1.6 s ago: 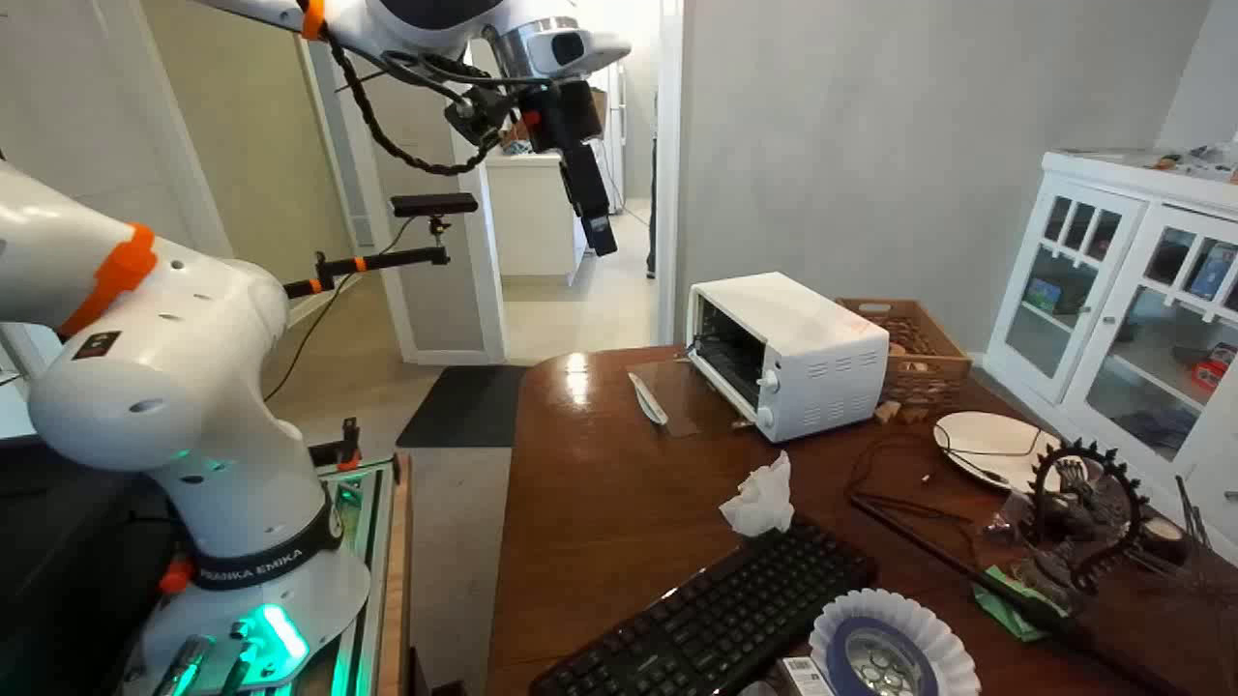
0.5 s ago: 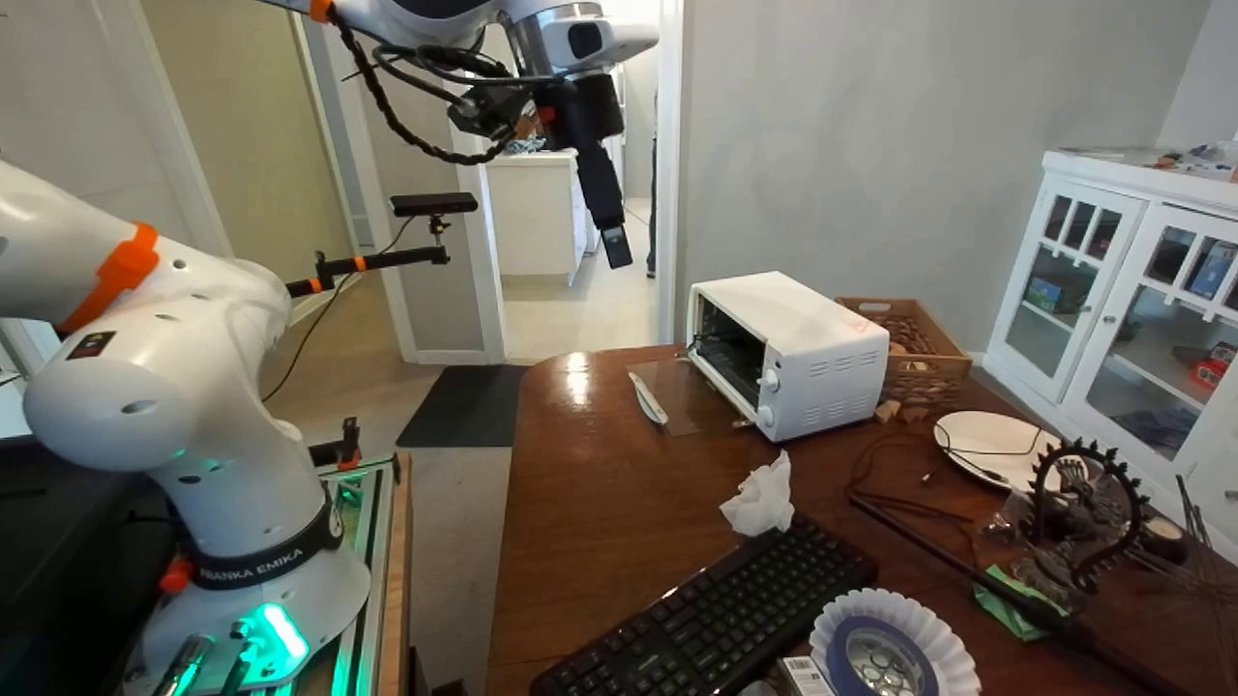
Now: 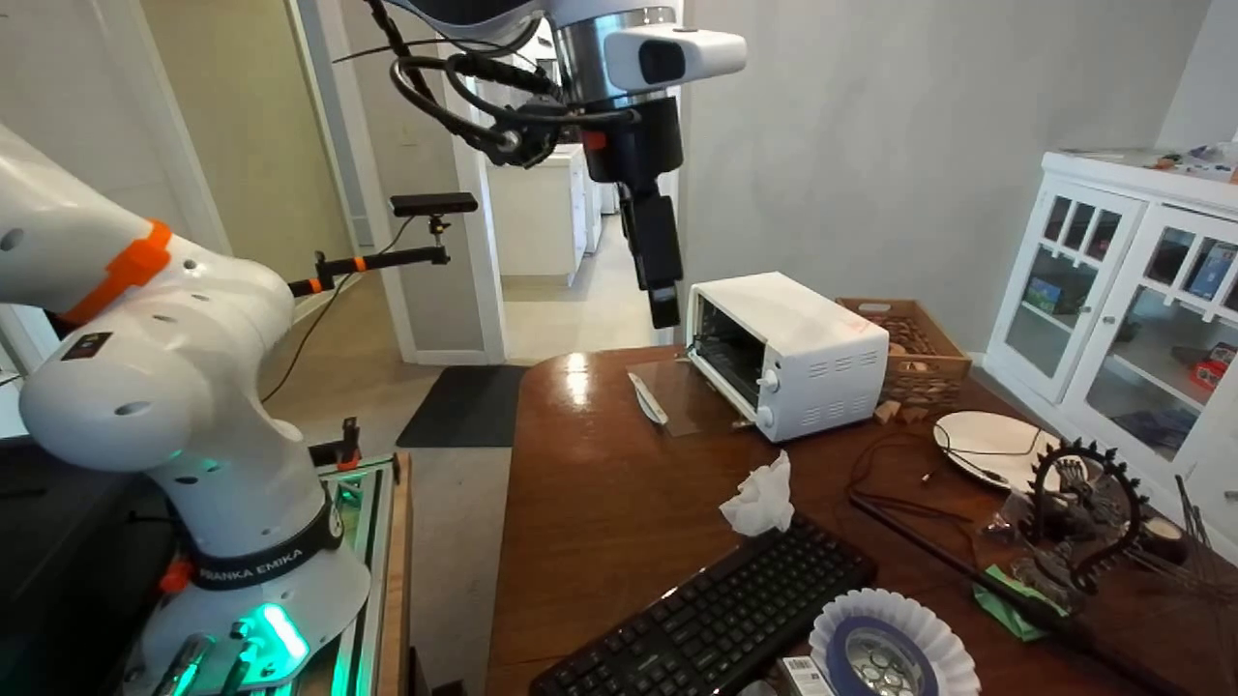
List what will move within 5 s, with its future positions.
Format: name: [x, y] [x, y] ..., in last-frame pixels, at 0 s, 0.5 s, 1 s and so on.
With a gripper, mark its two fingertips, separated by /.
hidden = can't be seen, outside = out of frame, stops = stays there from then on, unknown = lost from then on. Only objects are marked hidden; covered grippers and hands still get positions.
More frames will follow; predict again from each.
gripper: [668, 325]/[651, 292] [728, 446]/[711, 390] [744, 459]/[726, 401] [736, 527]/[721, 459] outside/[718, 615] outside outside/[727, 694] outside/[705, 677] outside/[708, 678] outside/[723, 676] outside

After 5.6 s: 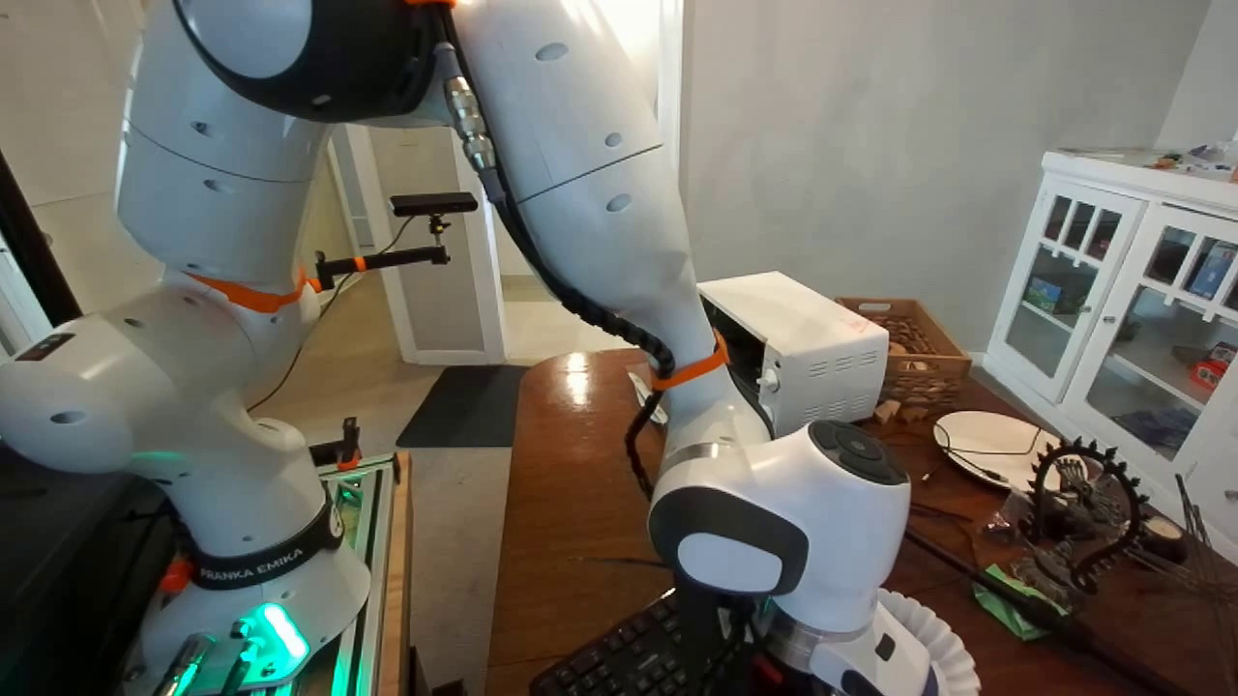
small clear glass: hidden hidden hidden [691, 587] [682, 531] [678, 472] [677, 412] [696, 419] [705, 409] [710, 341] [721, 290]
gripper: outside outside [714, 688]/[685, 654] [715, 572]/[682, 553] [698, 522]/[669, 503] [704, 509]/[674, 493] [695, 428]/[665, 419] [717, 433]/[687, 426] [721, 433]/[692, 428] [721, 343]/[692, 346] [752, 277]/[722, 282]

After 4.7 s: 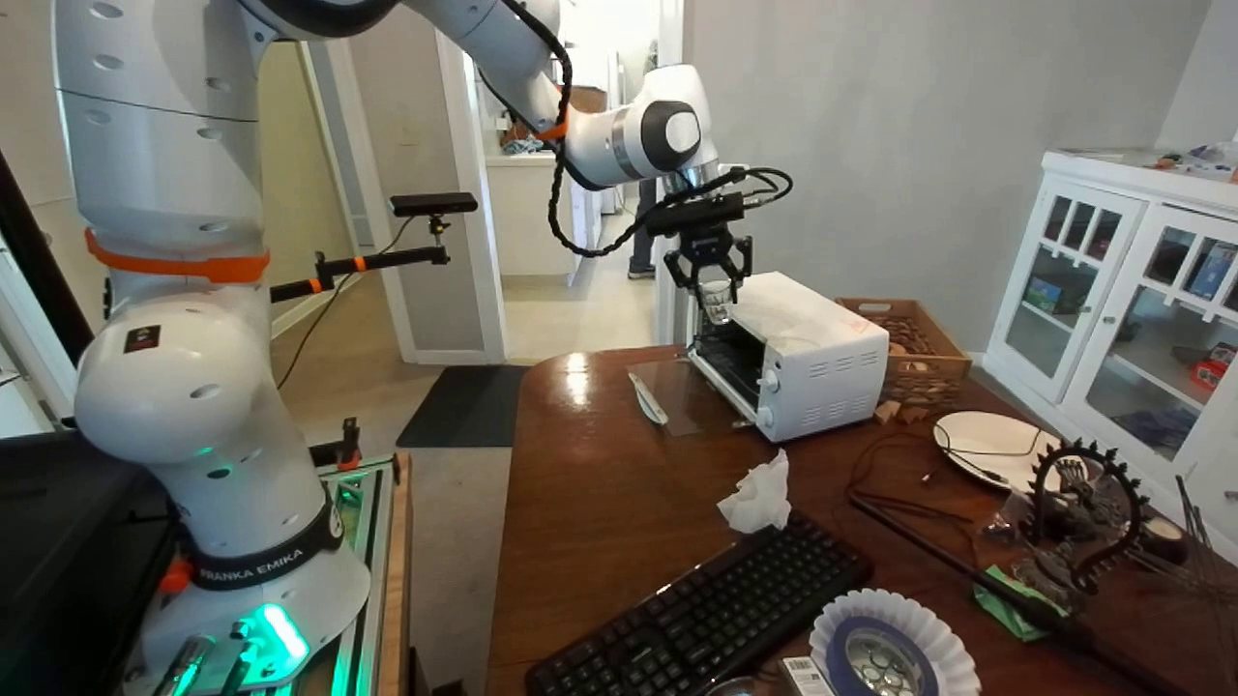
small clear glass: [716, 300] [726, 282] [743, 253] [765, 254] [774, 272] [782, 284] [787, 303] stops
gripper: [737, 301]/[706, 306] [750, 281]/[719, 286] [763, 259]/[732, 263] [785, 257]/[754, 258] [793, 279]/[764, 278] [800, 289]/[772, 287] [803, 307]/[776, 303] [799, 315]/[772, 311] [800, 316]/[764, 310] [804, 312]/[758, 304] [804, 269]/[757, 266]

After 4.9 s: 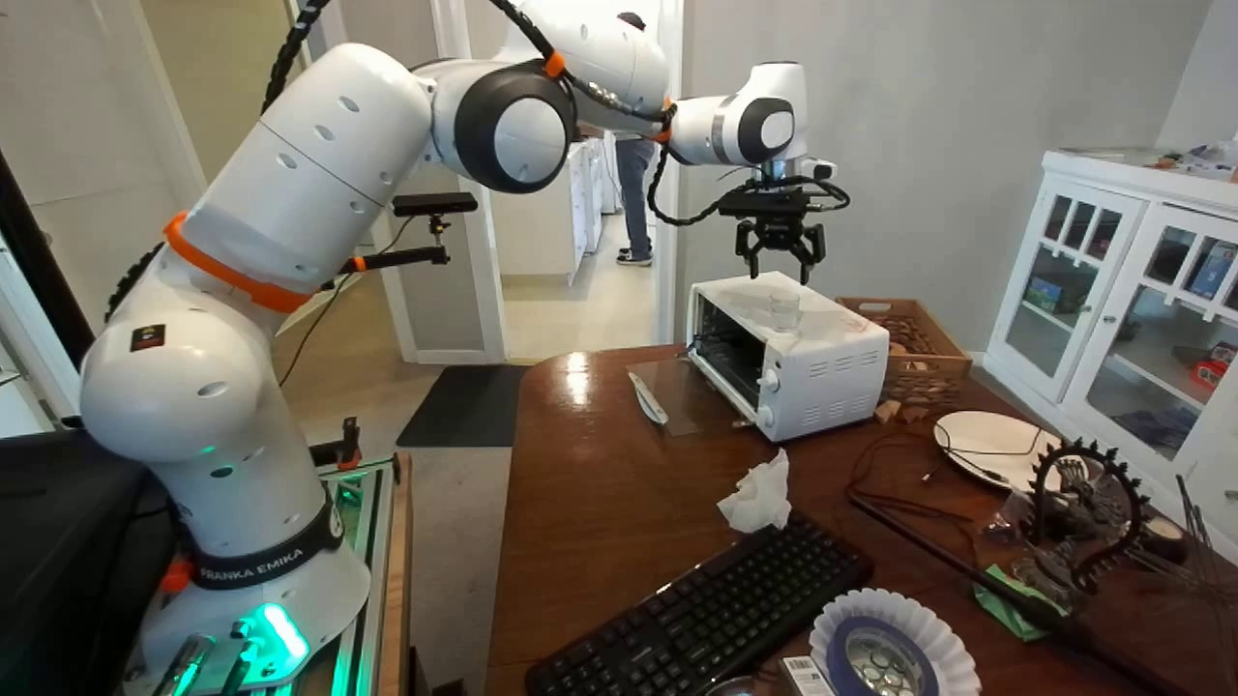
gripper: [804, 283]/[758, 279] [813, 233]/[765, 241] [815, 228]/[767, 238] [809, 273]/[763, 277] [794, 308]/[750, 308] [783, 320]/[739, 315] [762, 333]/[719, 326] [779, 325]/[735, 320] [787, 312]/[742, 307] [800, 307]/[756, 302] [802, 314]/[770, 310]

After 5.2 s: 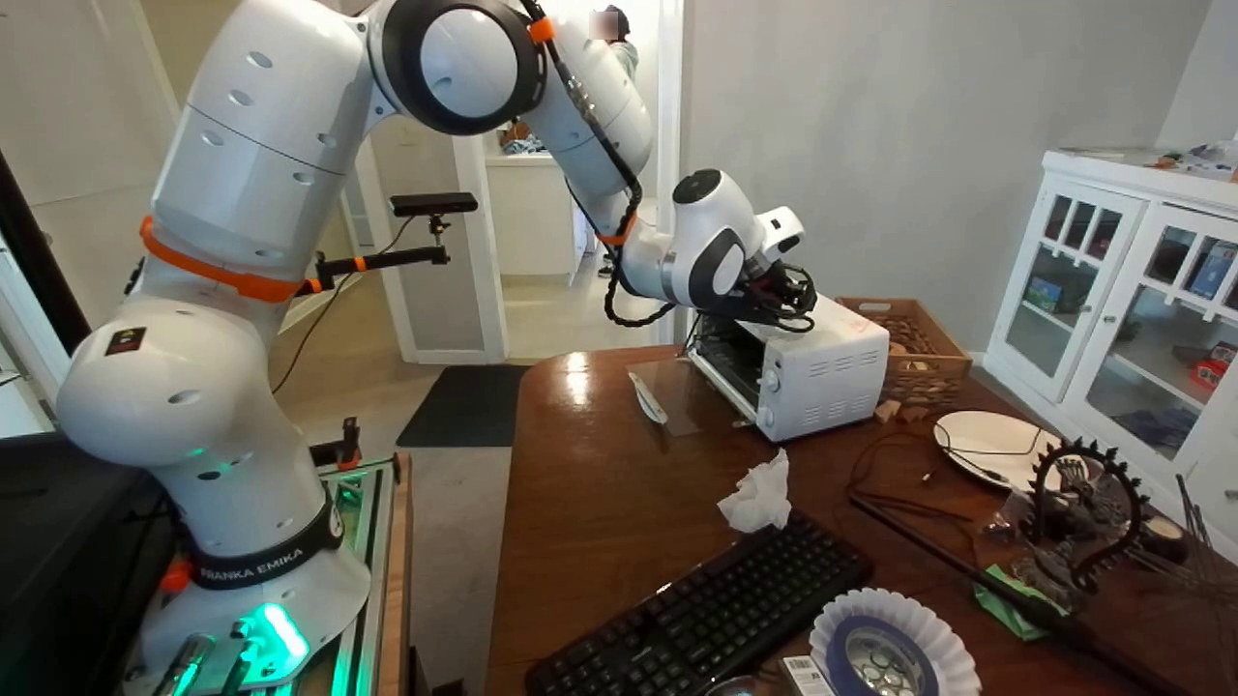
small clear glass: [783, 309] [771, 306] [729, 329] [704, 356] [708, 383] [706, 385] [707, 379] [709, 374] [711, 369] stops
gripper: [801, 314]/[776, 311] [793, 314]/[767, 311] [745, 329]/[720, 325] [720, 359]/[695, 354] [724, 385]/[699, 380] [721, 388]/[696, 383] [719, 382]/[694, 380] [720, 372]/[696, 372] [727, 363]/[704, 363] [732, 358]/[710, 358] [739, 358]/[717, 357]

